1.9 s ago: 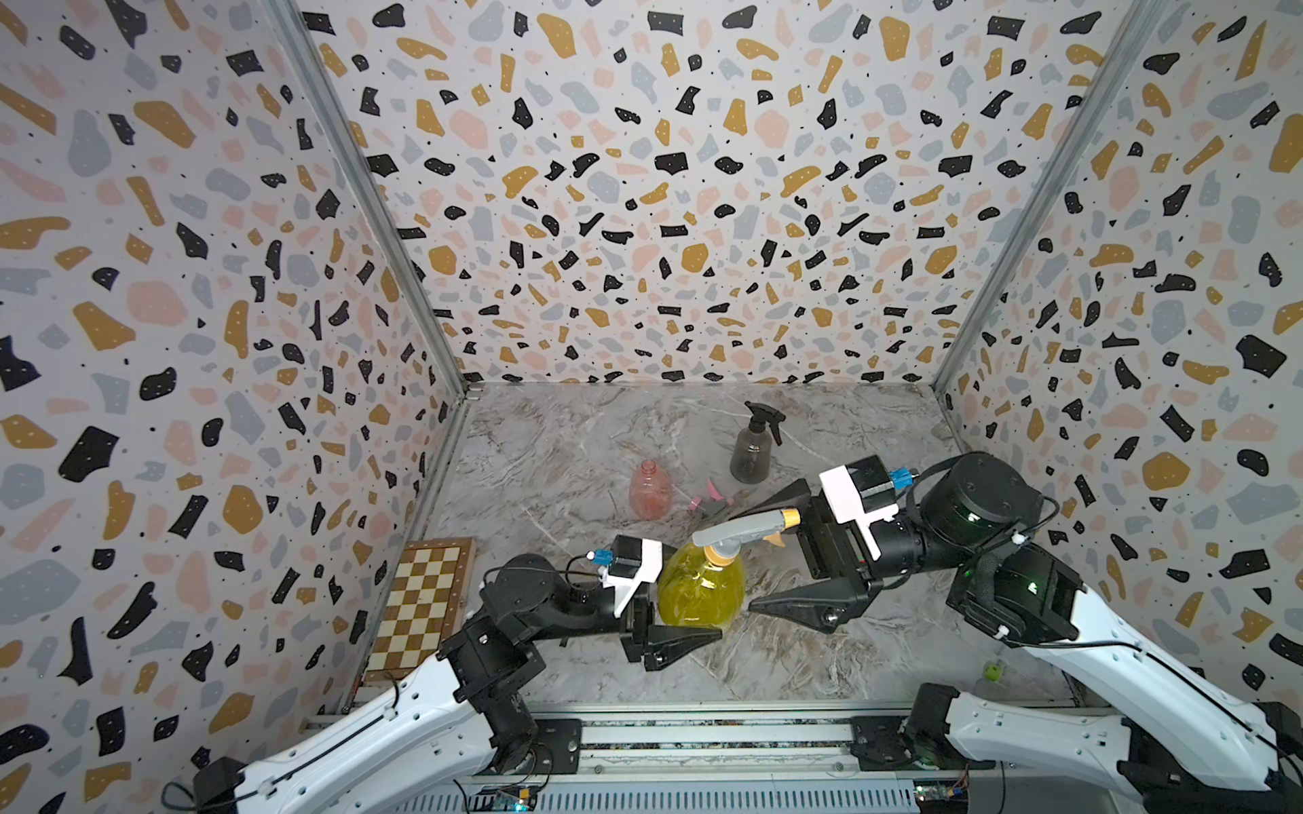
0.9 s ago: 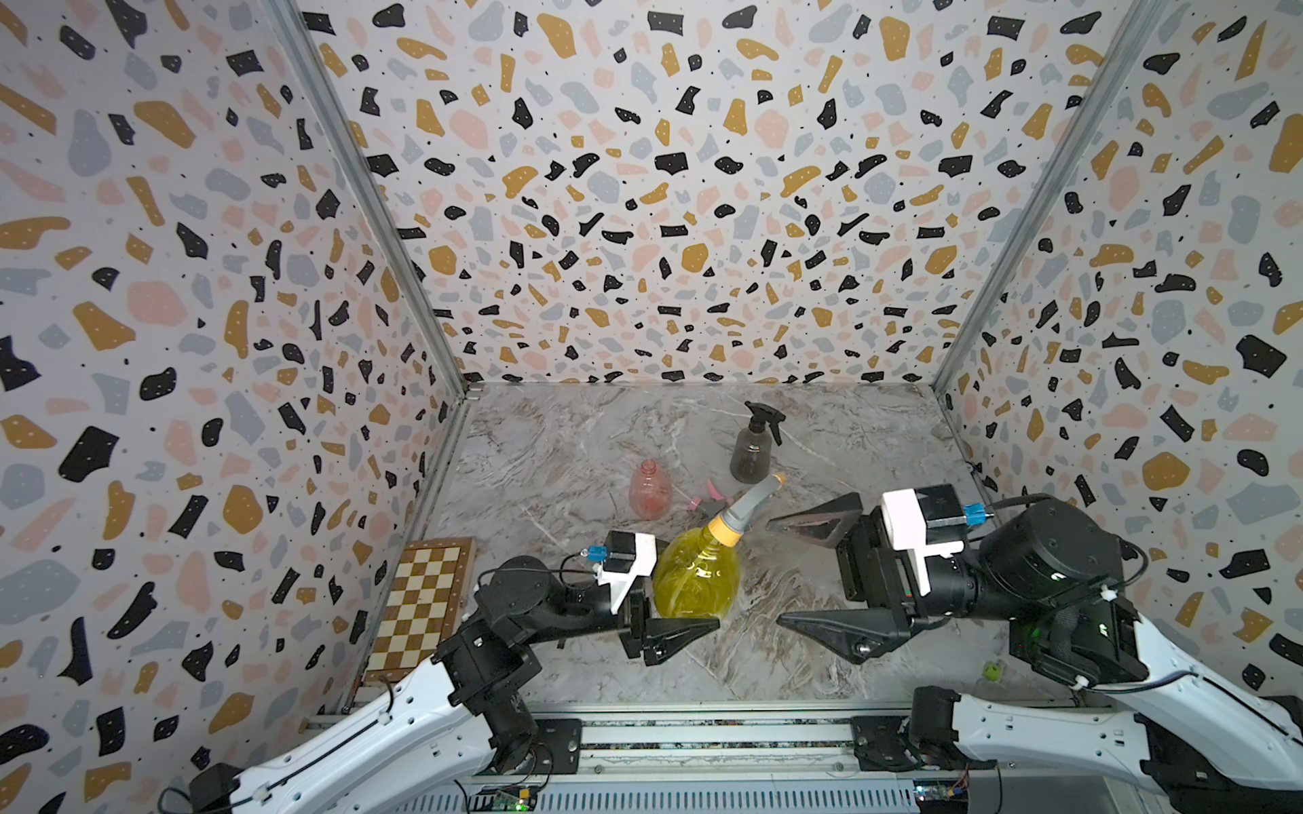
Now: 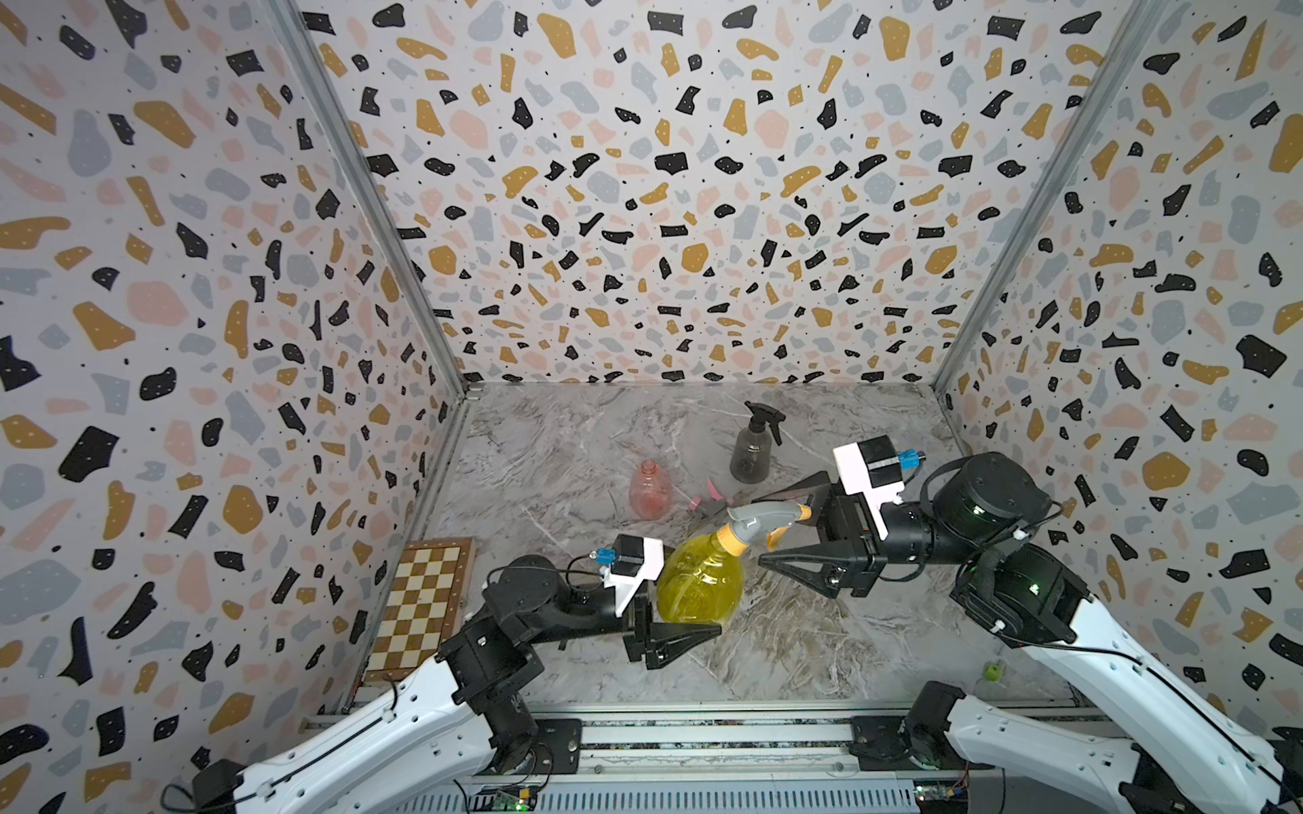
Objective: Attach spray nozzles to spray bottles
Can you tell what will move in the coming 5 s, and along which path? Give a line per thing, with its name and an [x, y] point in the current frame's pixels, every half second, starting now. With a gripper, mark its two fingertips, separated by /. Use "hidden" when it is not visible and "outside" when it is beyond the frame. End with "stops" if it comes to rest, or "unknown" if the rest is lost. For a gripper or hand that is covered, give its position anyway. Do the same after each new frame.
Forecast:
yellow translucent bottle: [700, 580] [702, 576] [703, 572] [704, 568] [700, 560] [696, 556] [694, 554] [693, 549] [689, 548] [688, 554] [690, 561]
grey and orange spray nozzle: [763, 523] [759, 520] [754, 516] [749, 513] [746, 504] [747, 501] [745, 499] [740, 503] [726, 508] [718, 513] [720, 517]
robot's left gripper: [711, 566]/[719, 627] [711, 567]/[723, 623] [712, 567]/[726, 621] [706, 555]/[725, 607] [699, 550]/[721, 599] [700, 544]/[722, 595] [698, 540]/[721, 590] [696, 536]/[720, 585] [692, 531]/[718, 581] [689, 533]/[713, 584] [695, 544]/[713, 601]
robot's right gripper: [760, 553]/[752, 505] [745, 533]/[743, 511] [736, 523]/[736, 510] [724, 517]/[727, 505] [716, 512]/[724, 500] [713, 530]/[728, 507] [724, 541]/[740, 513] [718, 574]/[730, 540] [701, 620]/[706, 569] [740, 613]/[744, 563] [757, 535]/[766, 504]

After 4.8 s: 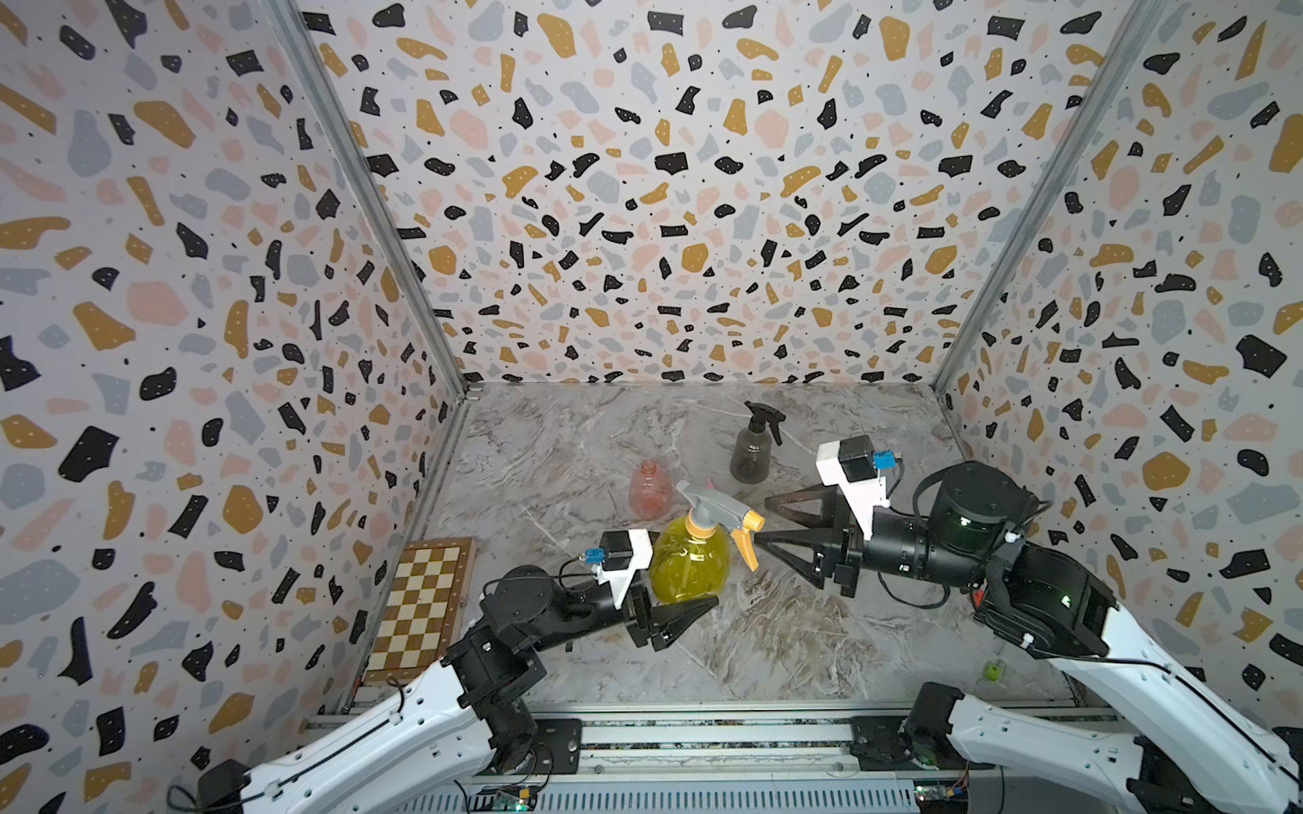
yellow translucent bottle: [690, 562] [690, 560] [689, 561] [693, 578] [699, 589] [703, 590] [702, 586] [694, 569] stops
grey and orange spray nozzle: [721, 517] [719, 518] [717, 524] [726, 540] [732, 551] [736, 549] [735, 541] [718, 525] [705, 522] [693, 519] [696, 528]
robot's left gripper: [696, 542]/[715, 597] [697, 544]/[715, 599] [699, 542]/[720, 595] [713, 563]/[721, 625] [719, 573]/[723, 636] [721, 573]/[724, 634] [720, 569]/[725, 630] [701, 543]/[720, 597] [687, 526]/[714, 570] [697, 537]/[717, 591] [715, 572]/[720, 636]
robot's right gripper: [754, 540]/[763, 507] [752, 526]/[758, 505] [719, 573]/[723, 556] [747, 559]/[752, 511] [736, 582]/[731, 532] [722, 579]/[718, 538] [715, 569]/[713, 543] [688, 540]/[696, 520] [675, 510]/[695, 495] [720, 571]/[734, 516] [740, 566]/[732, 511]

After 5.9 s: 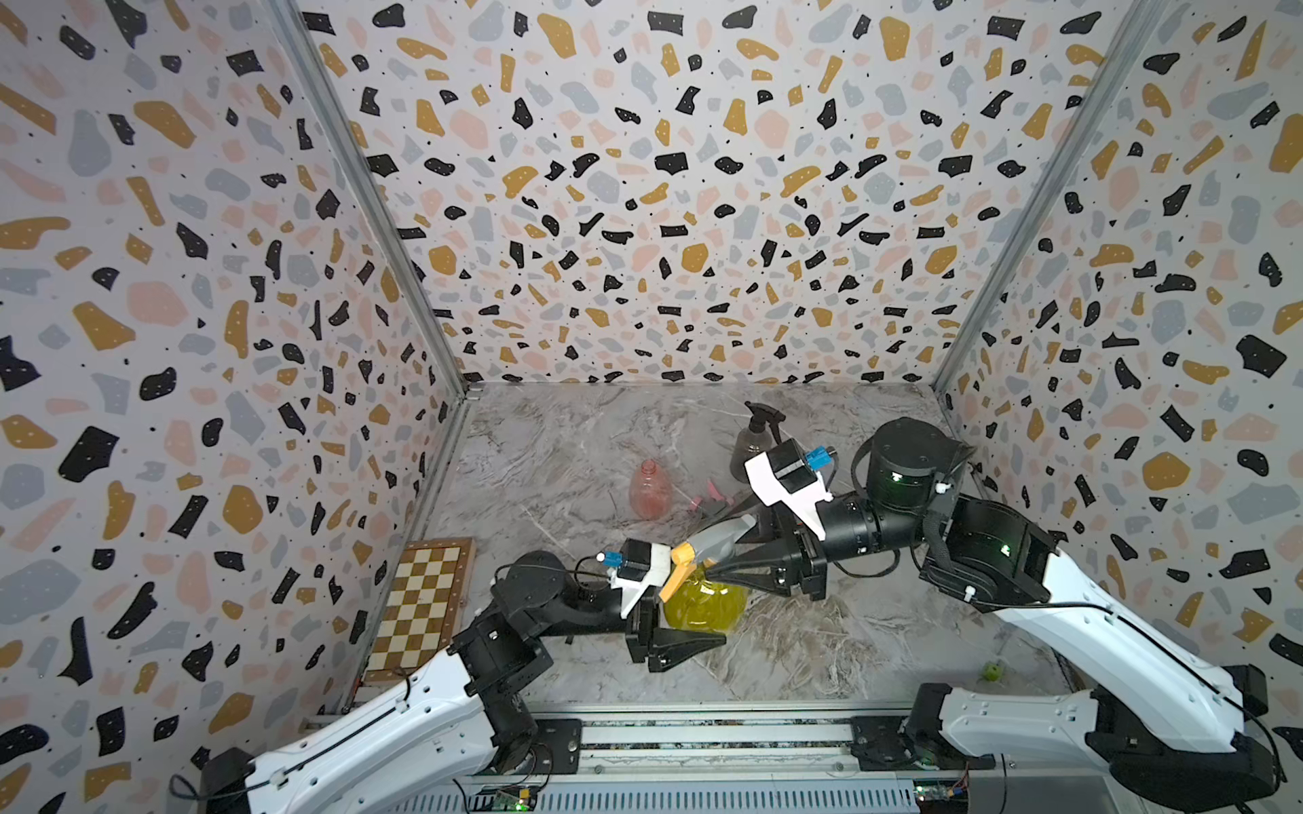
yellow translucent bottle: [702, 594] [698, 584] [690, 549] [688, 537] [695, 562] [701, 582] [701, 578] [696, 568] [694, 554] [694, 549] [704, 577]
grey and orange spray nozzle: [708, 547] [698, 531] [688, 480] [682, 468] [694, 495] [705, 516] [706, 512] [694, 497] [689, 486] [687, 483] [701, 506]
robot's left gripper: [720, 572]/[724, 635] [712, 561]/[722, 622] [696, 532]/[721, 580] [692, 521]/[720, 567] [711, 545]/[726, 603] [720, 565]/[725, 628] [721, 562]/[727, 624] [712, 543]/[727, 601] [689, 518]/[720, 559] [710, 544]/[727, 597] [729, 572]/[733, 632]
robot's right gripper: [706, 574]/[699, 541] [693, 561]/[693, 534] [677, 513]/[691, 499] [685, 534]/[713, 501] [721, 553]/[729, 500] [719, 574]/[713, 524] [714, 563]/[709, 530] [696, 543]/[698, 519] [677, 502]/[696, 489] [740, 515]/[753, 471] [727, 560]/[720, 516]

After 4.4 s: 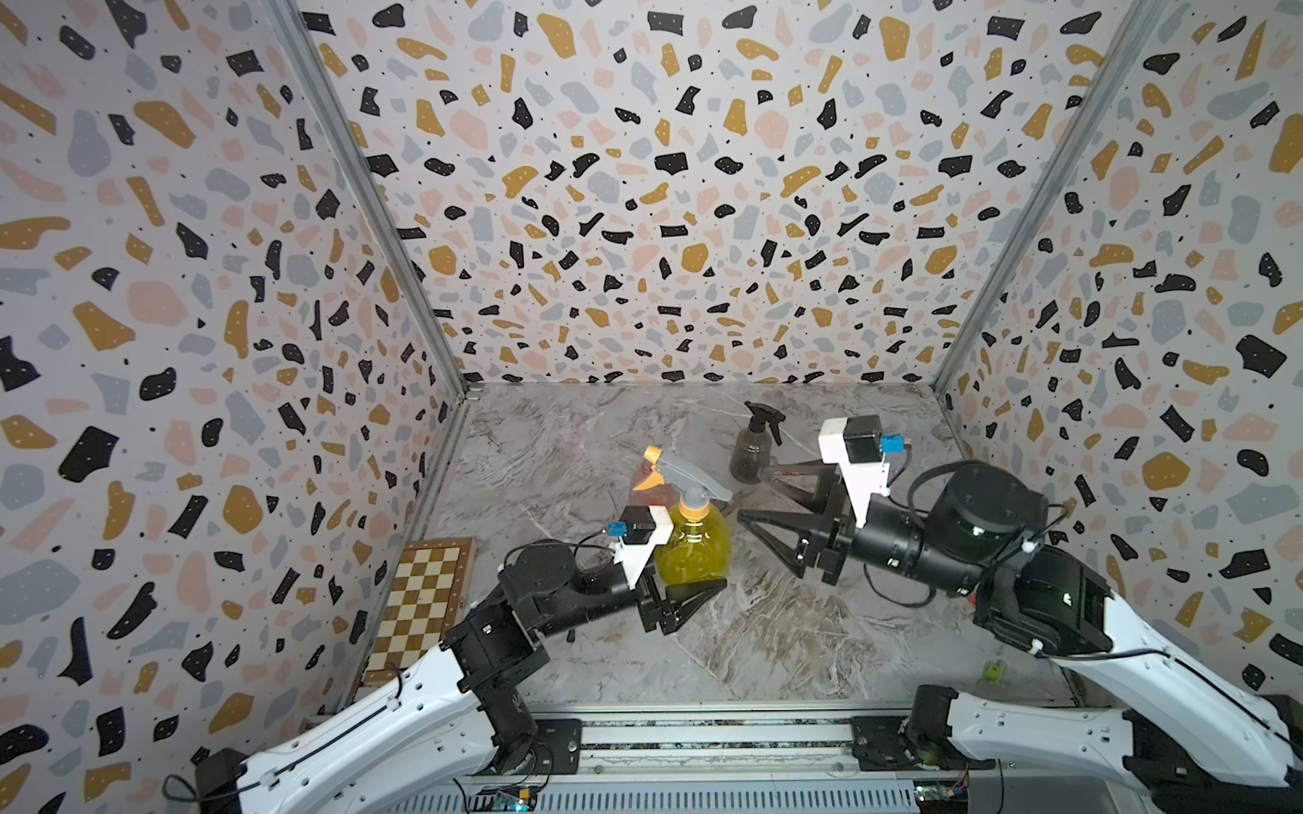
yellow translucent bottle: [692, 543] [702, 571] [708, 586] [706, 579] [702, 569] [695, 547] [691, 534] [698, 528] [719, 524] [739, 521] [770, 516]
grey and orange spray nozzle: [684, 478] [698, 501] [704, 512] [699, 504] [693, 495] [689, 478] [689, 469] [696, 462] [720, 456] [745, 451] [779, 449]
robot's left gripper: [701, 532]/[724, 582] [728, 571]/[733, 631] [729, 571]/[734, 632] [728, 562]/[735, 622] [720, 548]/[734, 605] [703, 526]/[729, 573] [695, 521]/[726, 564] [694, 524]/[724, 567] [696, 527]/[725, 570] [689, 518]/[727, 571] [654, 523]/[694, 570]
robot's right gripper: [733, 517]/[752, 477] [726, 558]/[721, 511] [709, 569]/[704, 535] [700, 556]/[699, 530] [691, 542]/[694, 518] [681, 515]/[694, 498] [679, 536]/[711, 497] [699, 491]/[720, 450] [680, 481]/[686, 470] [694, 477]/[701, 466] [793, 452]/[804, 448]

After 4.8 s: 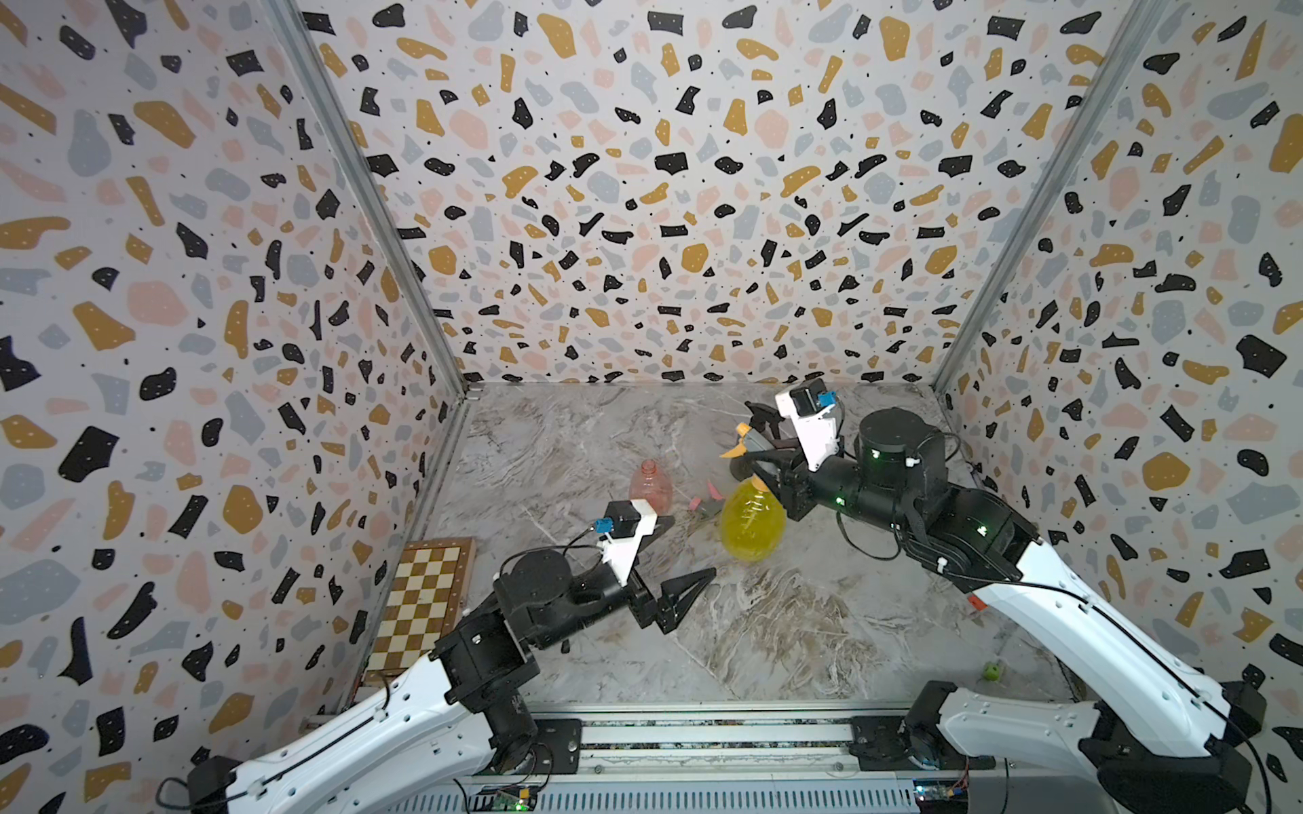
yellow translucent bottle: [751, 519] [798, 512] [818, 506] stops
grey and orange spray nozzle: [759, 448] [809, 452] [830, 454] stops
pink translucent bottle: [649, 488] [649, 488] [649, 488] [649, 488] [649, 488] [649, 488] [649, 489] [645, 490] [683, 524] [720, 557] [727, 581]
robot's left gripper: [674, 521]/[713, 571] [643, 521]/[685, 565] [635, 521]/[677, 565] [635, 522]/[678, 565] [620, 518]/[665, 557] [610, 524]/[655, 561] [610, 525]/[656, 560] [611, 525]/[657, 561] [611, 526]/[657, 562] [642, 530]/[684, 571] [700, 568]/[721, 630]
robot's right gripper: [747, 455]/[757, 448] [820, 464]/[831, 464] [832, 449]/[843, 450] [823, 450]/[853, 454] [750, 426]/[781, 419] [649, 478]/[671, 466] [637, 467]/[657, 456] [636, 468]/[647, 461] [652, 481]/[663, 473] [723, 517]/[733, 506] [747, 579]/[749, 562]

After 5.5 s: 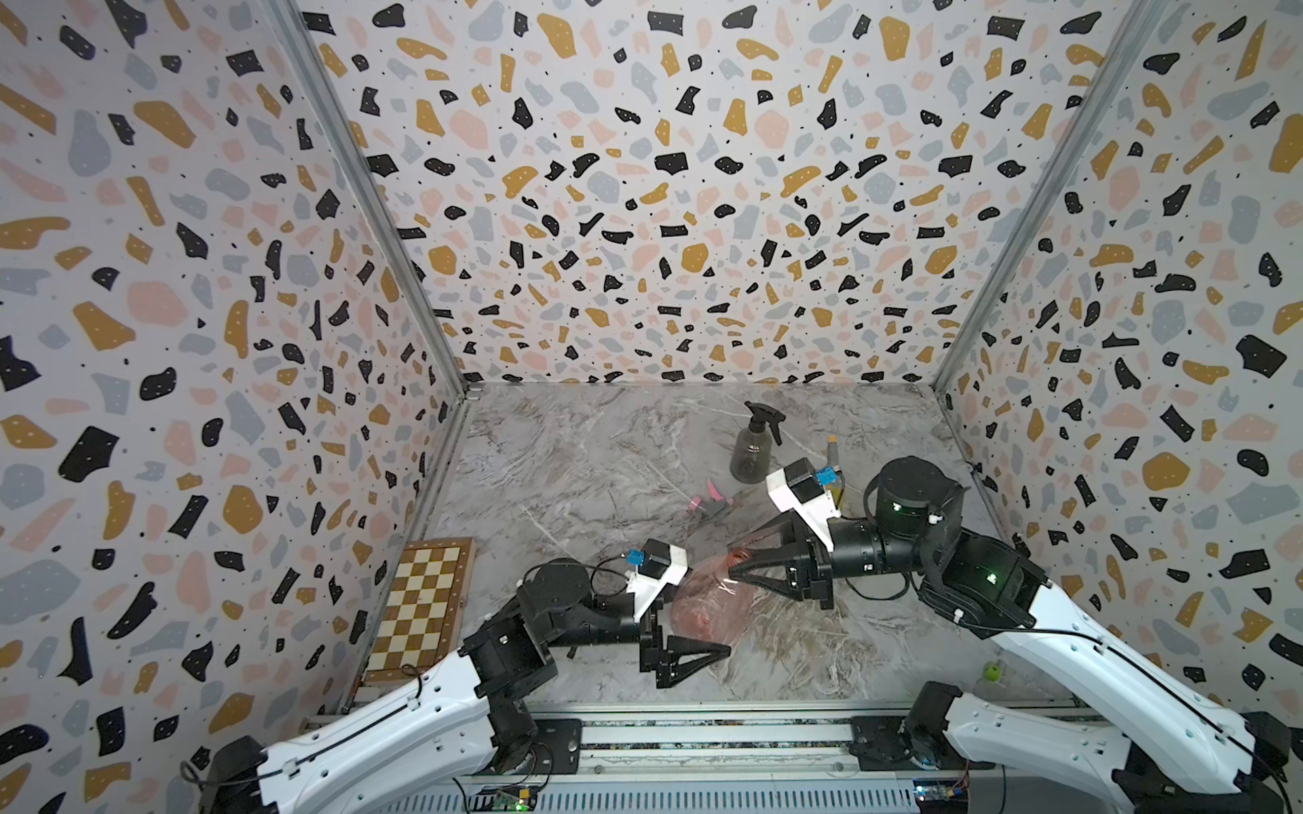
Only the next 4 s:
pink translucent bottle: [713, 600] [706, 598] [700, 596] [676, 581] [651, 566] [630, 554] stops
grey and pink spray nozzle: [706, 503] [706, 503] [706, 503] [706, 503] [706, 503] [705, 506] [699, 524] [702, 519] [689, 542]
robot's left gripper: [718, 586]/[728, 651] [719, 593]/[725, 650] [715, 594]/[722, 649] [684, 564]/[699, 619] [658, 548]/[681, 594] [647, 545]/[671, 592] [642, 546]/[667, 592] stops
robot's right gripper: [729, 572]/[728, 553] [715, 572]/[713, 552] [716, 569]/[718, 527] [747, 495]/[766, 474] [695, 526]/[718, 516] [698, 500]/[723, 492] [684, 545]/[708, 539] [708, 497]/[719, 492] [717, 518]/[726, 514]

